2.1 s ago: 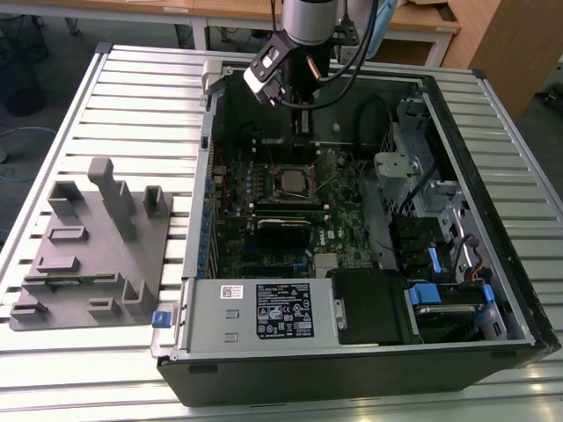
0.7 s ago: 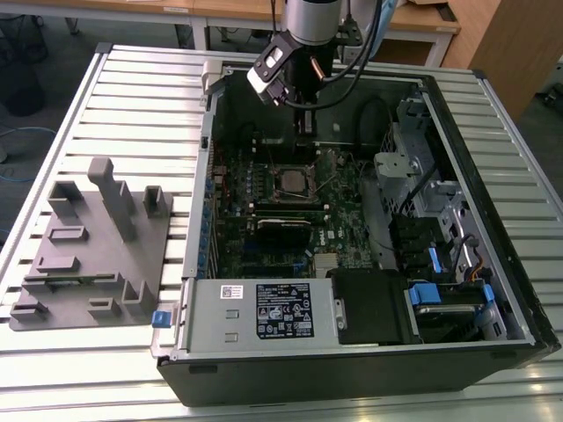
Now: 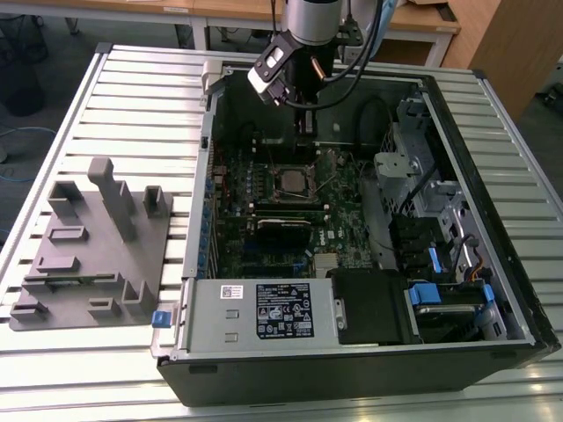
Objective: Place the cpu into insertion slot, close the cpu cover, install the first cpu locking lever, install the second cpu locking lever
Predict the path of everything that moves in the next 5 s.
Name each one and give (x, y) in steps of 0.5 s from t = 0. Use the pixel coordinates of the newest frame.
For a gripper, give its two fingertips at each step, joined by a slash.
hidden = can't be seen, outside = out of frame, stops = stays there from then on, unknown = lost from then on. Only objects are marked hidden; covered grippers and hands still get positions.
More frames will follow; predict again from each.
black robot gripper: (301, 154)/(301, 150) (301, 154)/(301, 150) (303, 154)/(303, 150) (306, 154)/(306, 151) (308, 155)/(308, 151) (309, 155)/(309, 151) (310, 155)/(310, 151) (311, 155)/(311, 151) (312, 155)/(312, 151) (315, 155)/(315, 151) (319, 156)/(319, 152)

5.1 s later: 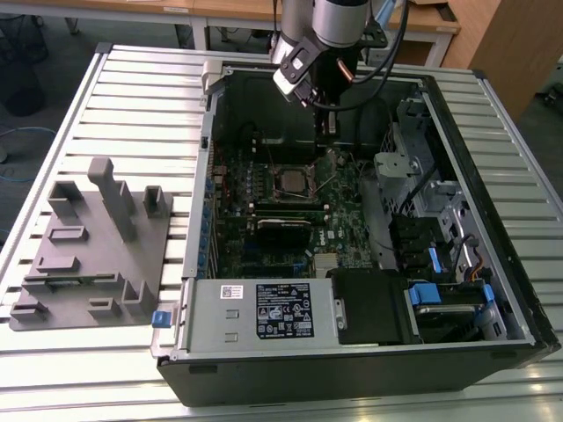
black robot gripper: (320, 156)/(320, 152) (322, 156)/(322, 152) (323, 156)/(323, 152) (323, 156)/(323, 152) (325, 156)/(325, 153) (329, 156)/(329, 153) (335, 156)/(335, 153) (340, 156)/(340, 153) (343, 157)/(343, 153) stops

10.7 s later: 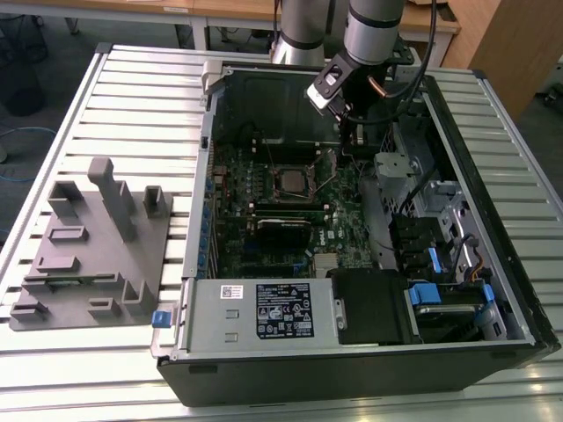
metal CPU socket cover: (323, 171) (323, 171) (322, 170) (320, 169) (315, 167) (308, 171) (298, 178) (293, 182) stops
black robot gripper: (344, 165)/(344, 162) (343, 165)/(343, 162) (341, 165)/(341, 162) (337, 165)/(337, 162) (329, 165)/(329, 161) (323, 164)/(323, 161) (318, 164)/(318, 160) (316, 164)/(316, 160) stops

